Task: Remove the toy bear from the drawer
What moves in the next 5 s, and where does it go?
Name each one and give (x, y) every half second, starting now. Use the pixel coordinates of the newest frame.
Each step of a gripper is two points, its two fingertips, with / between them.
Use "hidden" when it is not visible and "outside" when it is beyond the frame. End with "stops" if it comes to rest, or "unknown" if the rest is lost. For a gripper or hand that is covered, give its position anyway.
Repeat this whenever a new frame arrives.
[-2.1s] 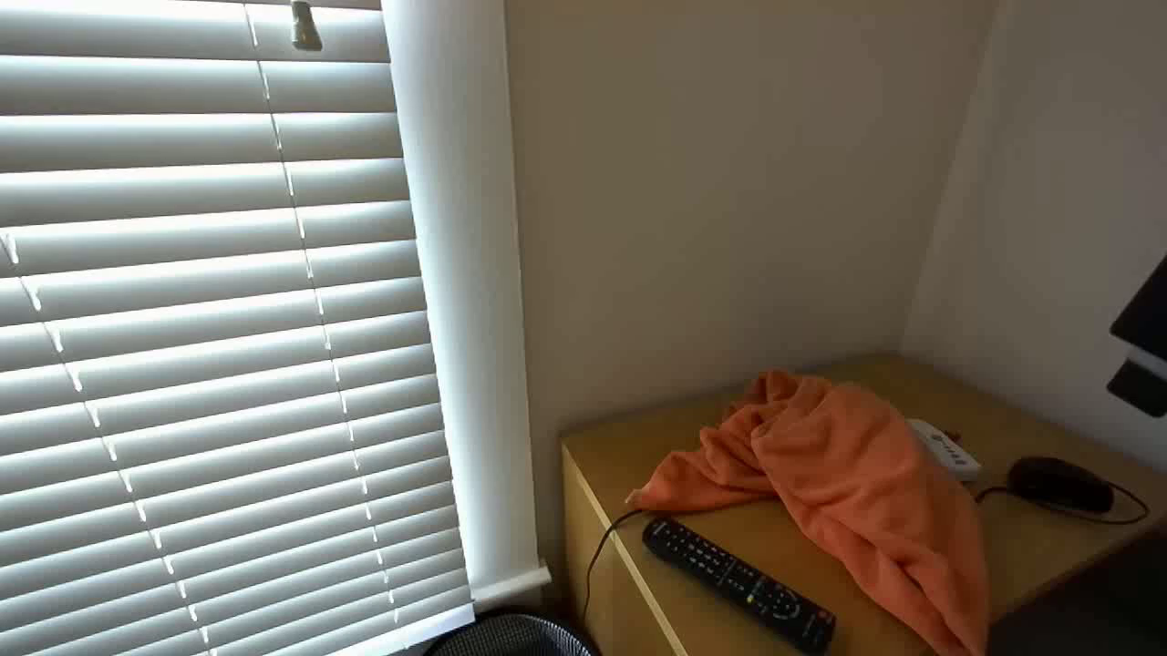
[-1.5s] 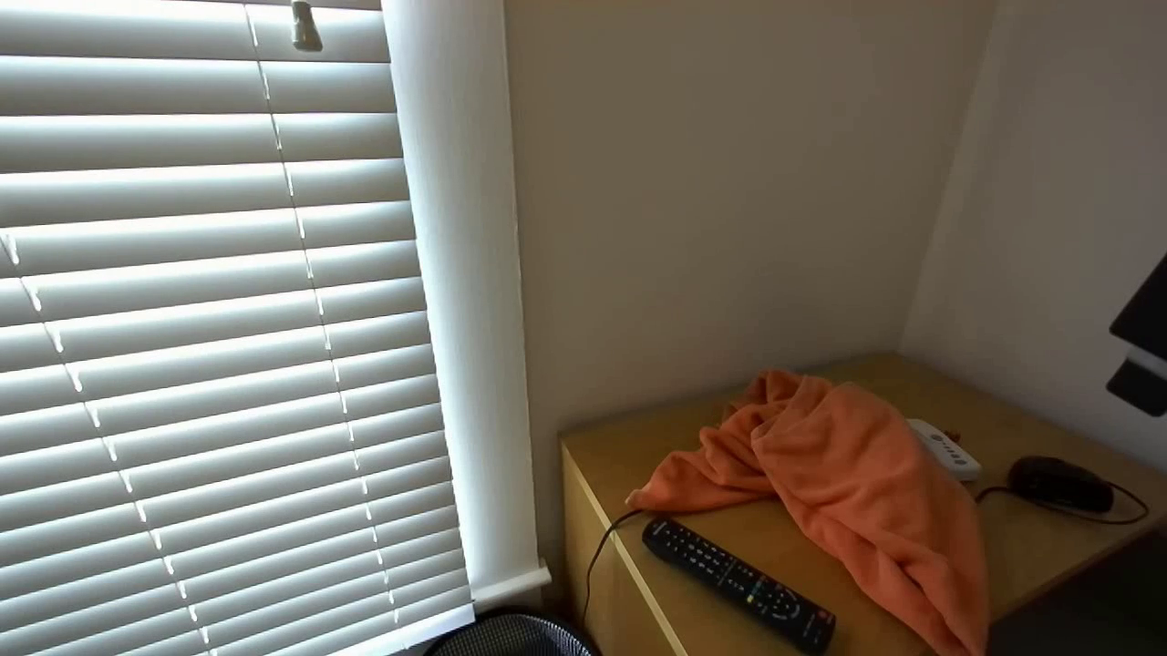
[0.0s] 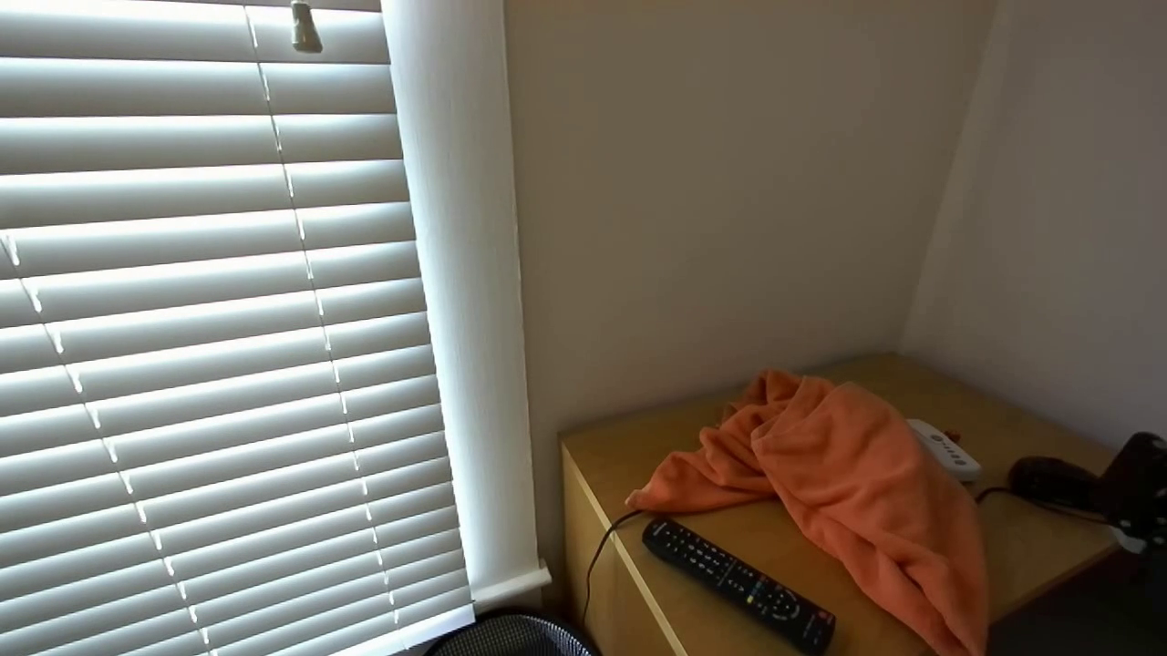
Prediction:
gripper: outside/(1130, 577) outside/(1051, 592) outside/(1047, 592) outside/(1068, 637) outside outside outside outside outside outside outside

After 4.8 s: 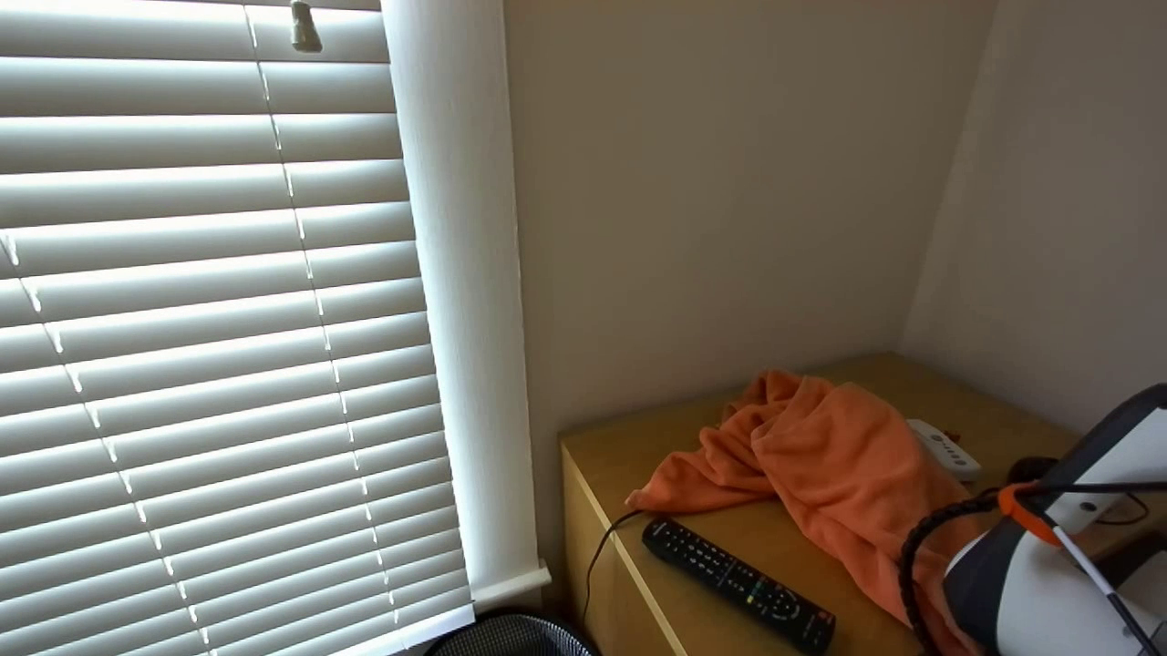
white plush toy bear: hidden hidden hidden hidden (1087, 651) (1076, 494) (1017, 395) (1003, 372) (1002, 375) (1010, 404) (1008, 415)
gripper: outside outside outside outside outside (1128, 477)/(1119, 468) (1026, 391)/(1023, 384) (996, 365)/(997, 360) (1036, 371)/(1038, 366) (1027, 410)/(1031, 395) (998, 406)/(991, 363)

